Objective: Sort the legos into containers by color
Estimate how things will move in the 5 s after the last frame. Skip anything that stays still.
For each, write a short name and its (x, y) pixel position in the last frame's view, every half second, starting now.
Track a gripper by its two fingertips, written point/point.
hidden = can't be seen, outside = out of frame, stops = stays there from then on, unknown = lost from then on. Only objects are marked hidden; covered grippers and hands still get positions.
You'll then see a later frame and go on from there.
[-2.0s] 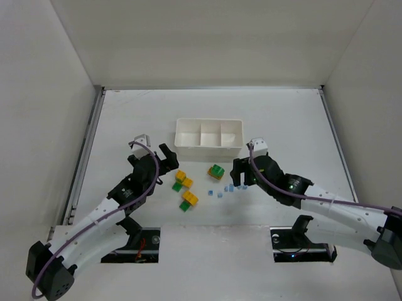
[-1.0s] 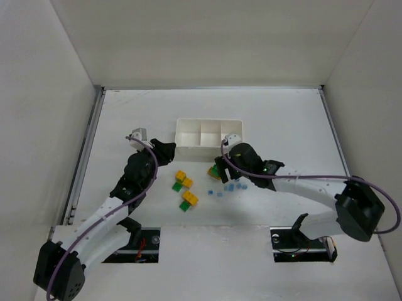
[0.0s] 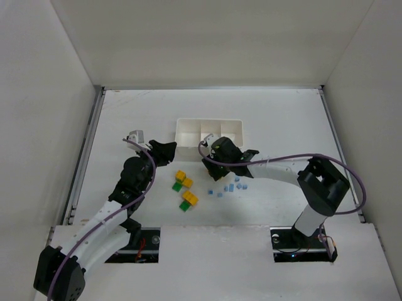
yellow brick with black stripes: hidden (214, 170) (207, 151) (202, 149) (197, 147) (195, 145) (196, 146) (196, 147) (196, 147) (198, 150) (187, 143)
green sloped brick: hidden hidden (212, 150) (207, 148) (203, 146) (201, 144) (202, 146) (202, 146) (202, 146) (206, 150) (218, 142)
small green brick: hidden hidden hidden hidden (206, 143) (204, 142) (206, 147) (206, 148) (206, 148) (209, 151) (214, 139)
robot's left gripper: (168, 143)/(175, 142) (167, 144)/(175, 142) (179, 146)/(190, 146) (189, 143)/(199, 143) (192, 141)/(198, 141) (192, 139)/(196, 138) (191, 139)/(195, 138) (190, 140)/(194, 139) (191, 141)/(195, 139) (192, 144)/(196, 142) (180, 137)/(184, 135)
robot's right gripper: (211, 174)/(220, 167) (213, 171)/(218, 167) (208, 153)/(213, 150) (202, 149)/(204, 149) (198, 148)/(199, 149) (197, 145)/(197, 148) (201, 140)/(201, 143) (201, 140)/(201, 143) (200, 142)/(200, 144) (205, 144)/(205, 145) (215, 136)/(215, 138)

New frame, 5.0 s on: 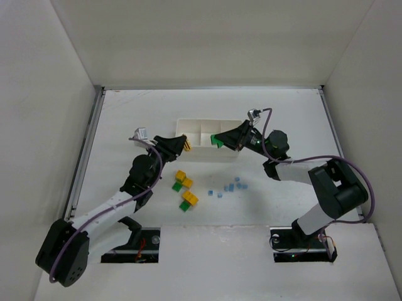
yellow brick with black stripes: (187, 144) (193, 133) (190, 137) hidden (184, 136) stops
green sloped brick: (218, 142) (219, 145) (219, 149) (216, 146) (211, 142) (209, 141) (208, 140) (207, 140) (206, 139) (215, 134) (220, 130)
small green brick: (214, 139) (215, 142) (215, 147) (211, 144) (208, 139) (205, 136) (203, 135) (202, 135) (199, 135) (191, 135) (194, 138)
robot's left gripper: (180, 138)/(184, 136) (185, 127)/(191, 125) (183, 125)/(193, 122) (187, 131)/(196, 127) (198, 142)/(202, 137) (201, 141)/(205, 136) (203, 139)/(205, 136) (201, 139)/(203, 136) (199, 139)/(201, 136) (188, 137)/(190, 134) (192, 142)/(195, 139)
robot's right gripper: (215, 136)/(215, 137) (216, 139)/(217, 141) (215, 145)/(218, 145) (212, 142)/(215, 143) (208, 135)/(209, 138) (206, 133)/(206, 137) (204, 134)/(203, 138) (205, 133)/(204, 139) (205, 135)/(204, 139) (214, 132)/(214, 135) (219, 123)/(223, 125)

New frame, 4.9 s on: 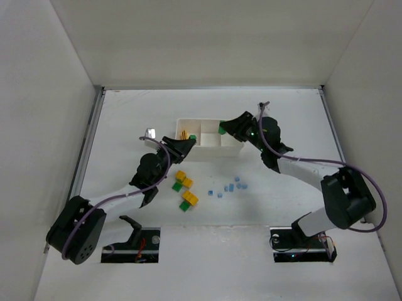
green sloped brick: (222, 127) (212, 142) (213, 143) (214, 143) hidden hidden hidden hidden hidden hidden hidden
small green brick: (193, 138) (197, 136) hidden hidden (208, 142) (208, 142) (208, 142) (208, 142) hidden hidden (208, 142)
green square brick: (177, 186) (177, 186) (177, 186) (177, 186) (177, 186) (177, 186) (176, 183) (178, 175) (188, 155) (197, 149) (202, 147)
long yellow brick: (185, 181) (185, 181) (185, 181) (185, 181) (185, 181) (185, 181) hidden hidden (194, 152) (202, 150) (208, 149)
small green brick: (180, 179) (180, 179) (180, 179) (180, 179) hidden hidden hidden hidden (195, 148) (203, 146) (210, 144)
rounded yellow printed brick: (181, 176) (181, 176) (181, 176) (181, 176) (181, 176) hidden hidden hidden hidden hidden (214, 142)
robot's left gripper: (191, 142)/(194, 139) (195, 139)/(199, 137) (205, 133)/(211, 131) (202, 133)/(213, 131) (168, 143)/(178, 139) (158, 158)/(167, 153) (157, 162)/(164, 158) (156, 164)/(164, 160) (172, 153)/(181, 150) (184, 148)/(193, 146) (196, 145)/(200, 145)
robot's right gripper: (221, 124)/(225, 127) (211, 129)/(221, 131) (229, 137)/(234, 138) (225, 147)/(229, 147) (185, 176)/(198, 169) (177, 180)/(189, 170) (180, 183)/(188, 176) (182, 177)/(187, 172) (193, 154)/(199, 150) (202, 152)/(208, 149) (205, 151)/(210, 149)

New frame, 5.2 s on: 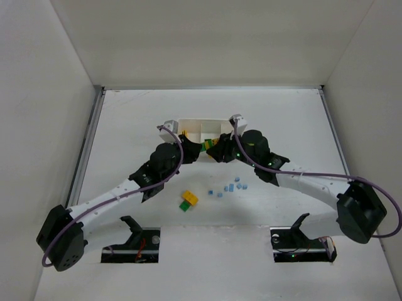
long yellow brick: (209, 149) (220, 139) (221, 139) (215, 140) (202, 147) (195, 150) (195, 149) (194, 149) (187, 148) (188, 153) (190, 154)
small green brick: (211, 144) (224, 134) (225, 134) (219, 135) (205, 140) (198, 142) (198, 141) (197, 142) (190, 142) (193, 147) (194, 148)
rounded yellow printed brick: (216, 142) (230, 132) (231, 132) (226, 134) (211, 139) (205, 140) (203, 139) (203, 140) (196, 139) (199, 146) (200, 147)
robot's left gripper: (197, 144)/(200, 144) (199, 137)/(202, 137) (202, 129)/(208, 128) (193, 131)/(204, 127) (189, 139)/(196, 134) (188, 140)/(193, 136) (190, 141)/(195, 137) (192, 141)/(195, 138) (183, 140)/(186, 138) (187, 145)/(189, 143) (188, 147)/(191, 144)
robot's right gripper: (208, 150)/(213, 148) (219, 139)/(225, 139) (219, 139)/(225, 139) (214, 142)/(218, 141) (200, 148)/(202, 149) (193, 150)/(193, 152) (192, 148)/(192, 150) (192, 148)/(192, 151) (197, 147)/(196, 152) (198, 144)/(197, 149) (198, 144)/(198, 147)

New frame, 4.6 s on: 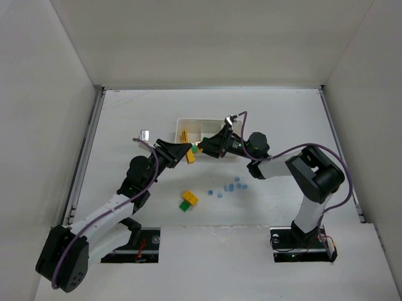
long yellow brick: (189, 154) (190, 154) (190, 154) (189, 153) (185, 154) (184, 149) (189, 140) (193, 137) stops
small green brick: (194, 149) (194, 148) (195, 147) (194, 147) (194, 146) (200, 142) (209, 138) stops
rounded yellow printed brick: (200, 147) (200, 147) (200, 146) (200, 145) (200, 145) (206, 142) (216, 138) stops
robot's left gripper: (188, 146)/(190, 144) (189, 147)/(191, 144) (189, 148)/(192, 144) (191, 147)/(194, 144) (183, 149)/(185, 146) (183, 148)/(185, 145) (188, 130)/(193, 127) (185, 131)/(195, 127) (193, 133)/(203, 129) (204, 140)/(210, 136) (207, 141)/(210, 138)
robot's right gripper: (198, 144)/(197, 148) (198, 145)/(198, 147) (198, 145)/(198, 147) (198, 144)/(198, 146) (198, 144)/(198, 146) (203, 140)/(203, 142) (215, 136)/(216, 137) (214, 140)/(216, 141) (214, 142)/(216, 143) (213, 139)/(214, 141) (213, 138)/(212, 141)

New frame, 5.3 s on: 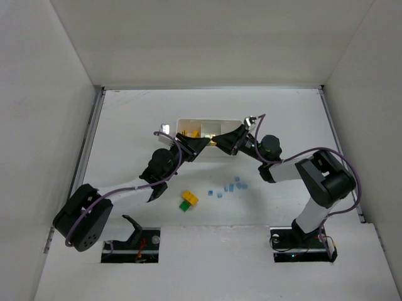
small green brick: (207, 139) (201, 134) (213, 129) (216, 137) (216, 137) hidden (216, 137) stops
rounded yellow printed brick: (213, 140) (224, 136) (225, 138) (216, 140) (193, 135) (184, 137) stops
wide yellow brick: (190, 198) (190, 198) (190, 198) (190, 198) (190, 198) (190, 198) (190, 198) (189, 196) (197, 169) (201, 158) (200, 157)
green square brick: (185, 206) (185, 206) (185, 206) (185, 206) (185, 206) (185, 206) (185, 206) (184, 204) (190, 177) (193, 165) (192, 162)
robot's left gripper: (206, 141)/(208, 138) (199, 136)/(202, 133) (207, 127)/(214, 124) (192, 128)/(202, 125) (167, 156)/(177, 152) (164, 164)/(173, 160) (164, 165)/(172, 161) (163, 167)/(171, 163) (172, 163)/(182, 160) (182, 163)/(191, 161) (189, 158)/(192, 157)
robot's right gripper: (212, 138)/(212, 141) (222, 134)/(222, 137) (225, 136)/(224, 138) (214, 138)/(216, 140) (190, 127)/(195, 128) (197, 141)/(201, 140) (188, 201)/(200, 190) (189, 200)/(194, 196) (199, 168)/(205, 165) (199, 162)/(205, 160) (199, 160)/(204, 159)

